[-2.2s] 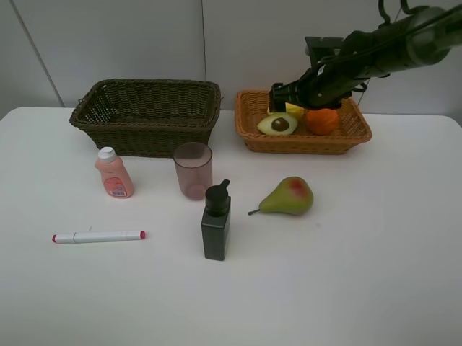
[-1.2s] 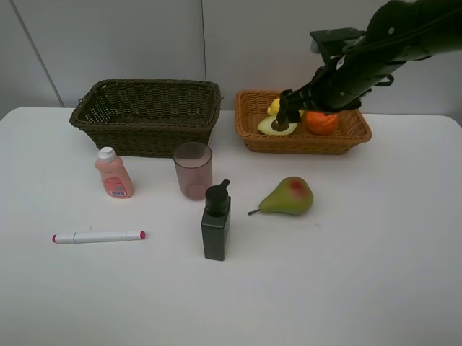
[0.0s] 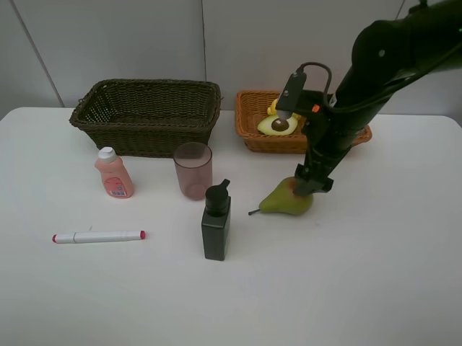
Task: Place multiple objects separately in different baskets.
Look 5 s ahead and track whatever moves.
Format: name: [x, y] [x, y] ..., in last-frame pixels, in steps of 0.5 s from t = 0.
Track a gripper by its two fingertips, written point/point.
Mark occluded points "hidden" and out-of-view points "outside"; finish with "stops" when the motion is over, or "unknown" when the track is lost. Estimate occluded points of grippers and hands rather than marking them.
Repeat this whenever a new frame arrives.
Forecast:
green pear: [288, 197] [288, 197] [288, 197] [287, 196] [287, 195] [287, 195] [287, 195] [287, 196] [290, 200] [292, 174] [292, 136]
right gripper: [300, 192]/[302, 175] [295, 204]/[298, 185] [291, 213]/[295, 191] [287, 219]/[293, 194] [286, 221]/[292, 195] [286, 218]/[292, 195] [287, 216]/[292, 195] [287, 216]/[292, 195] [290, 219]/[295, 199] [292, 196]/[297, 176] [295, 159]/[298, 140]

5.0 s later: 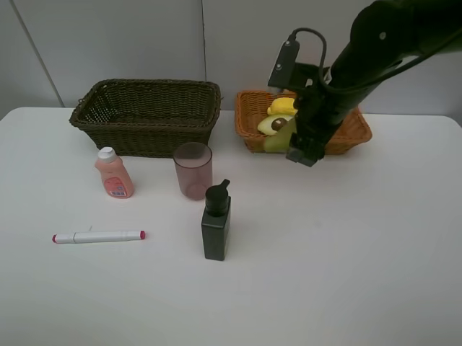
green pear: [292, 136] [305, 87] [313, 93] [317, 101] [317, 101] [313, 108] [305, 122] stops
right gripper: [295, 159]/[298, 140] [305, 113]/[308, 94] [310, 117]/[313, 98] [314, 122]/[317, 104] [313, 123]/[317, 103] [311, 124]/[315, 102] [308, 125]/[313, 103] [311, 109]/[314, 90] [317, 96]/[319, 84] [348, 106]/[346, 93] [375, 115]/[370, 102]

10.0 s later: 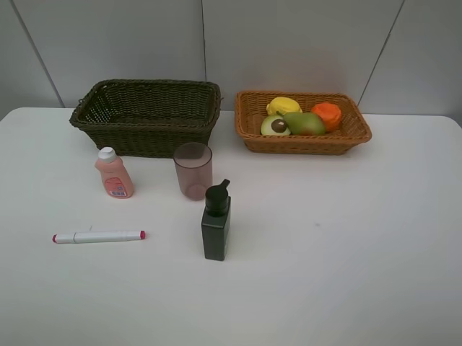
left gripper: outside outside outside [40, 163]/[48, 152] [86, 164]/[91, 151] [102, 180]/[110, 163] [110, 190]/[117, 172] [105, 187]/[117, 176] [100, 183]/[117, 180] [100, 185]/[118, 182] [95, 178]/[114, 178]

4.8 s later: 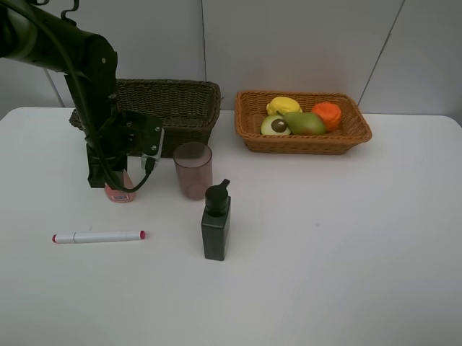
pink bottle with white cap: [115, 177] [107, 155] [98, 132] [107, 83] [113, 70] [120, 97] [123, 102] [124, 106] stops
left gripper: [99, 187]/[117, 185] [85, 159]/[108, 162] [71, 132]/[99, 139] [81, 87]/[107, 87] [97, 88]/[113, 78] [109, 117]/[121, 105] [112, 121]/[124, 109] [113, 125]/[126, 112] [111, 125]/[125, 110] [107, 121]/[122, 106] [101, 107]/[113, 93]

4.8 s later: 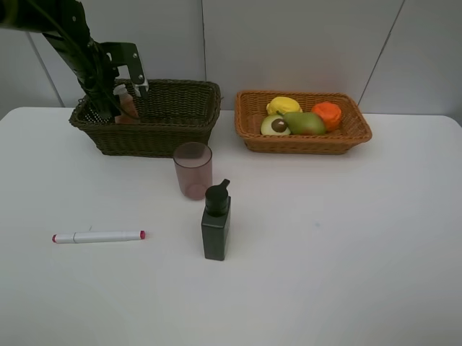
white marker with pink ends: [99, 236] [99, 236] [99, 236] [99, 236] [99, 236] [99, 236] [99, 236] [99, 236] [100, 234] [101, 228] [98, 211]
left gripper: [105, 118]/[119, 103] [96, 92]/[104, 78] [76, 108]/[86, 102] [43, 167]/[72, 173] [51, 205]/[77, 210] [64, 226]/[88, 230] [73, 244]/[97, 244] [73, 250]/[99, 244] [72, 254]/[102, 242] [70, 252]/[102, 235] [66, 235]/[99, 218]

